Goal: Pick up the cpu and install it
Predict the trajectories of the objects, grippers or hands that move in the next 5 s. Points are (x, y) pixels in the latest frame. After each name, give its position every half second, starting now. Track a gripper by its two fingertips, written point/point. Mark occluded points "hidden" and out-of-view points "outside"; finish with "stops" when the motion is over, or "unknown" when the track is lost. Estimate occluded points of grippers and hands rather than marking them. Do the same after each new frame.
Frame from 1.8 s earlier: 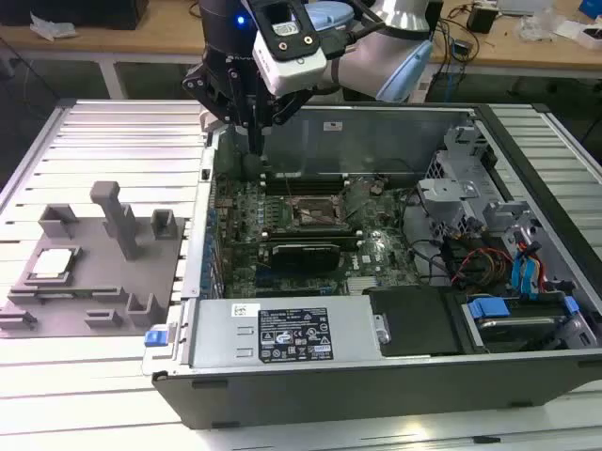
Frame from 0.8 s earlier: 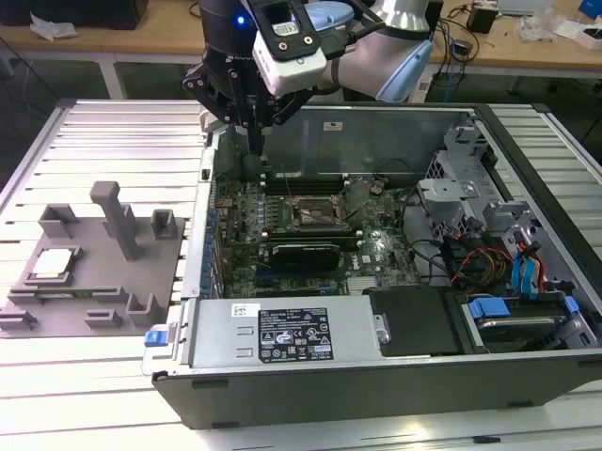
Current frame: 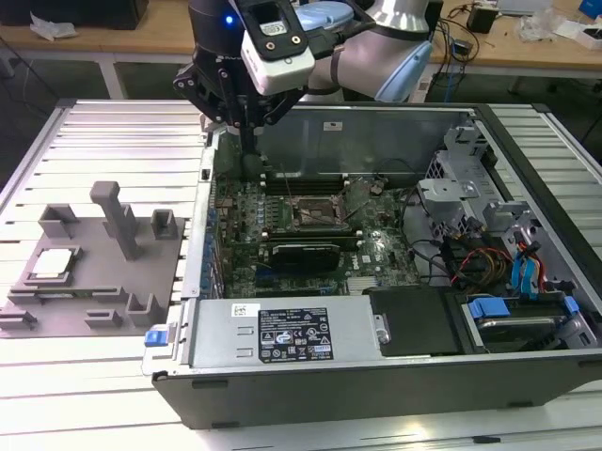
gripper: (252, 153)/(251, 153) (244, 153)/(244, 153) (234, 154)/(234, 154) (225, 154)/(225, 154) (216, 154)/(216, 154) (205, 154)/(204, 154) (194, 154)/(194, 154) (183, 154)/(182, 154) (169, 154)/(168, 154) (155, 155)/(154, 155) (141, 155)/(141, 155)

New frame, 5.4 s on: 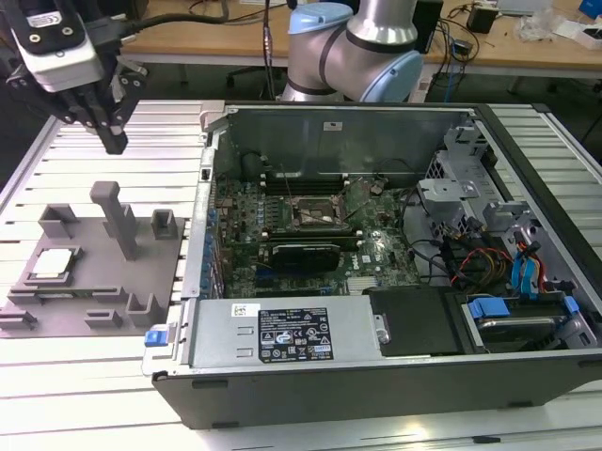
gripper: (126, 155)/(125, 155) (112, 155)/(112, 155) (100, 154)/(99, 154) (83, 154)/(82, 154) (68, 155)/(67, 155) (56, 161)/(55, 161) (49, 167)/(49, 167) (41, 176)/(41, 176) (39, 186)/(39, 186) (38, 196)/(38, 196) (38, 198)/(37, 198)

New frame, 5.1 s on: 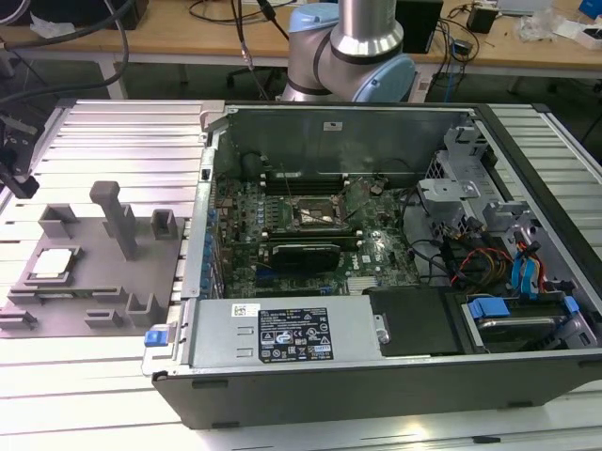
gripper: (38, 198)/(37, 198) (38, 198)/(37, 198) (38, 198)/(37, 198) (36, 201)/(36, 201) (38, 209)/(37, 209) (39, 214)/(38, 214) (40, 221)/(39, 221) (42, 228)/(42, 228) (45, 237)/(45, 237) (47, 242)/(46, 242) (49, 248)/(48, 248)

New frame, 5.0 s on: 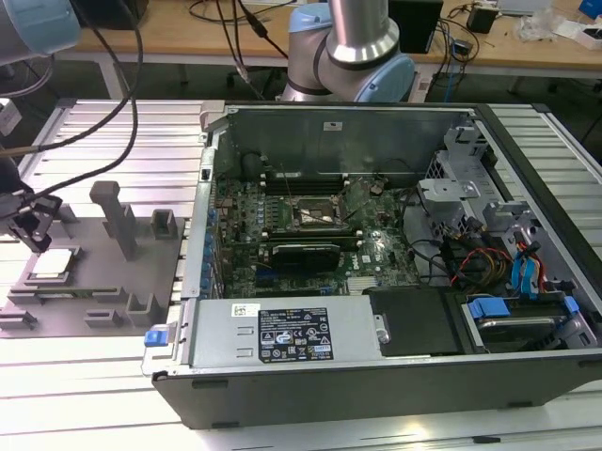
gripper: (49, 248)/(48, 248) (53, 255)/(52, 255) (54, 258)/(54, 258) (56, 262)/(55, 262) (56, 262)/(56, 262) (62, 262)/(50, 262) (69, 262)/(42, 262) (74, 261)/(35, 261) (77, 265)/(38, 265) stops

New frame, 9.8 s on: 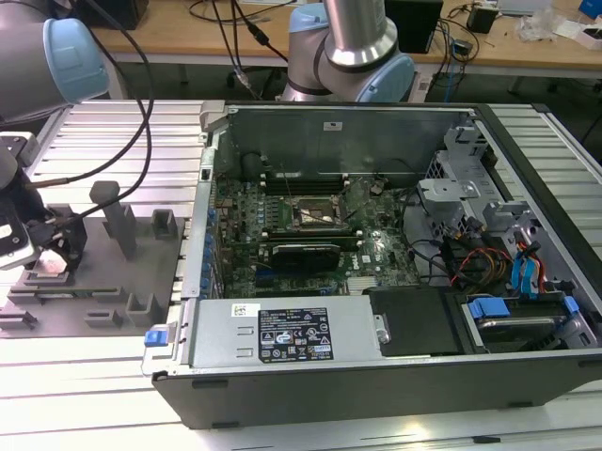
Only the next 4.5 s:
square silver CPU: (53, 262) (53, 262) (52, 262) (52, 262) (51, 261) (49, 260) (48, 258) (44, 254) (40, 249) (36, 244)
gripper: (81, 266)/(42, 267) (80, 266)/(40, 267) (80, 266)/(40, 267) (77, 267)/(43, 267) (76, 267)/(45, 267) (75, 265)/(43, 265) (75, 264)/(44, 264) (72, 260)/(40, 260) (69, 254)/(36, 255) (65, 248)/(31, 248)

